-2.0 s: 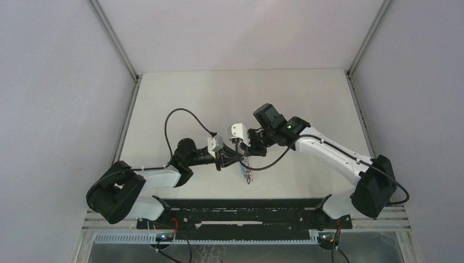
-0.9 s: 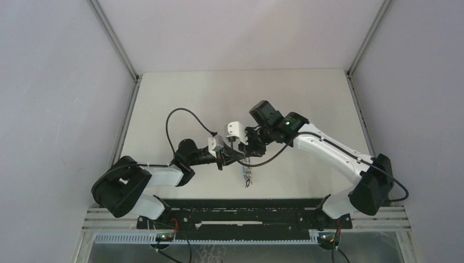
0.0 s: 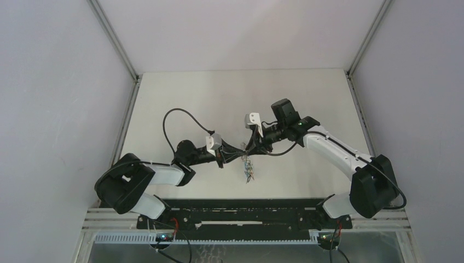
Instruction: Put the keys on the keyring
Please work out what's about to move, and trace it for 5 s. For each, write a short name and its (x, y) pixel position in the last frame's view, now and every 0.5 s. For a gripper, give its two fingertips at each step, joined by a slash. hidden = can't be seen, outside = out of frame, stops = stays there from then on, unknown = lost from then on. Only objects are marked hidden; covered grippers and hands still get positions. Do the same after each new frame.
key with red tag: (252, 176) (250, 177) (248, 177) (244, 177) (242, 178) (248, 178) (250, 179) stops

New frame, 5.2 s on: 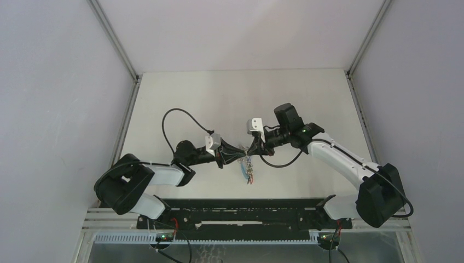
key with red tag: (252, 179) (248, 180) (243, 180) (242, 181) (242, 181) (244, 181) (246, 181) (248, 181) (249, 180) (251, 179) (253, 178)

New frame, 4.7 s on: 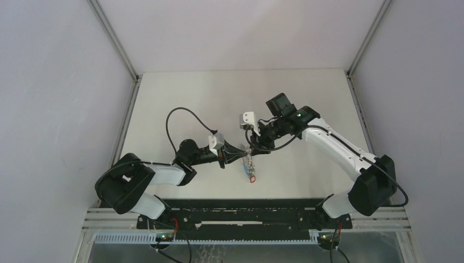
key with blue tag: hidden hidden hidden hidden (249, 158) (249, 160) (249, 161) (250, 161) (251, 161) (251, 168) (254, 179)
key with red tag: (252, 178) (253, 177) (252, 178) (250, 179) (245, 180) (240, 179) (239, 179) (241, 180) (242, 179) (238, 179) (233, 185)
key with green tag: (252, 171) (252, 171) (250, 172) (249, 172) (246, 173) (242, 173) (242, 173) (244, 174) (245, 173) (246, 177) (253, 187)
key with black tag: (250, 174) (251, 174) (249, 174) (248, 175) (243, 175) (238, 174) (238, 174) (240, 175) (240, 174) (237, 174) (231, 174)
robot's right gripper: (251, 153)/(251, 148) (250, 152)/(250, 147) (249, 151)/(249, 151) (249, 154)/(249, 154) (252, 159)/(251, 155) (250, 155)/(249, 150) (248, 155)/(247, 153) (248, 155)/(248, 155) (250, 153)/(250, 153) (245, 152)/(245, 152) (256, 163)/(257, 157)

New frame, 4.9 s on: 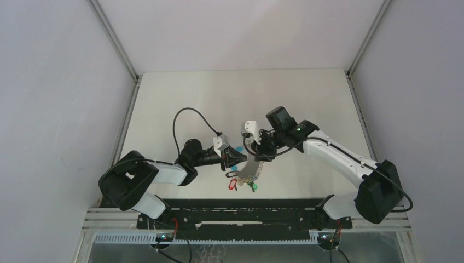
metal keyring with blue handle: (248, 163) (247, 161) (248, 161) (247, 161) (246, 158) (245, 156) (244, 155) (244, 155) (244, 155) (244, 152) (244, 149)
key with red tag: (233, 185) (233, 185) (233, 185) (233, 185) (234, 182) (235, 179) (235, 179) (235, 179) (235, 179) (237, 173) (240, 167)
key with green tag: (253, 187) (253, 187) (253, 187) (253, 187) (252, 184) (252, 182) (252, 181) (252, 181) (252, 181) (249, 173) (246, 165)
key with black tag: (231, 174) (231, 174) (231, 174) (231, 174) (231, 173) (231, 172) (231, 171) (231, 171) (231, 171) (233, 169) (236, 166)
robot's left gripper: (247, 157)/(247, 158) (244, 162)/(245, 165) (252, 165)/(252, 172) (256, 170)/(256, 178) (255, 165)/(256, 172) (253, 157)/(255, 164) (254, 163)/(254, 167) (255, 163)/(254, 167) (256, 166)/(256, 167) (254, 164)/(254, 164) (253, 152)/(253, 152)
robot's right gripper: (254, 160)/(255, 156) (259, 172)/(262, 167) (264, 167)/(270, 162) (274, 158)/(285, 152) (274, 159)/(285, 153) (273, 161)/(283, 155) (273, 161)/(282, 155) (273, 162)/(282, 155) (273, 162)/(282, 156) (272, 163)/(281, 156) (267, 161)/(273, 155)

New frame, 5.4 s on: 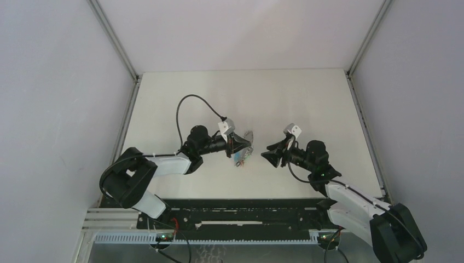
metal keyring with blue handle: (244, 147) (248, 149) (248, 149) (248, 149) (248, 150) (249, 152) (249, 155) (249, 157) stops
key with red tag: (241, 163) (244, 166) (242, 166) (243, 167) (244, 168) (249, 168) (257, 166) stops
key with green tag: (244, 159) (247, 160) (245, 161) (246, 161) (246, 161) (252, 160) (257, 159) stops
key with black tag: (238, 163) (242, 166) (240, 166) (240, 166) (241, 167) (246, 168) (255, 167) (260, 167) (257, 170) stops
robot's right gripper: (262, 152)/(267, 147) (253, 147)/(257, 142) (252, 152)/(255, 146) (251, 153)/(253, 147) (251, 148)/(251, 148) (258, 144)/(258, 144) (255, 145)/(255, 145) stops

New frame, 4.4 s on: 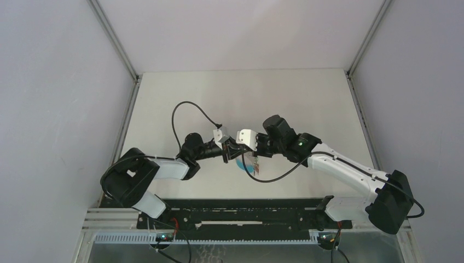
metal keyring with blue handle: (246, 159) (249, 159) (251, 159) (251, 158) (252, 156) (254, 150) (256, 144) (262, 146) (266, 147) stops
key with red tag: (257, 169) (259, 168) (259, 169) (259, 169) (263, 165) (268, 158) (274, 151) (280, 155) (285, 158) stops
key with green tag: (256, 162) (257, 161) (258, 160) (258, 160) (261, 159) (267, 154) (272, 148) (277, 155) (280, 160) stops
key with black tag: (254, 171) (256, 171) (256, 170) (256, 170) (260, 167) (266, 159) (272, 152) (278, 157) (281, 160) stops
robot's left gripper: (249, 147)/(249, 149) (251, 149)/(251, 149) (252, 147)/(252, 147) (251, 147)/(251, 147) (251, 148)/(251, 148) (249, 146)/(250, 147) (230, 131)/(239, 142) (203, 129)/(220, 133) (182, 145)/(197, 139) (161, 148)/(176, 143) (150, 158)/(169, 153)
robot's right gripper: (253, 148)/(253, 148) (254, 149)/(254, 148) (259, 147)/(259, 146) (261, 146)/(261, 146) (259, 147)/(259, 146) (258, 145)/(258, 145) (270, 133)/(270, 132) (285, 142)/(285, 142) (285, 147)/(298, 146) (304, 136)/(326, 137) (316, 148)/(339, 148)

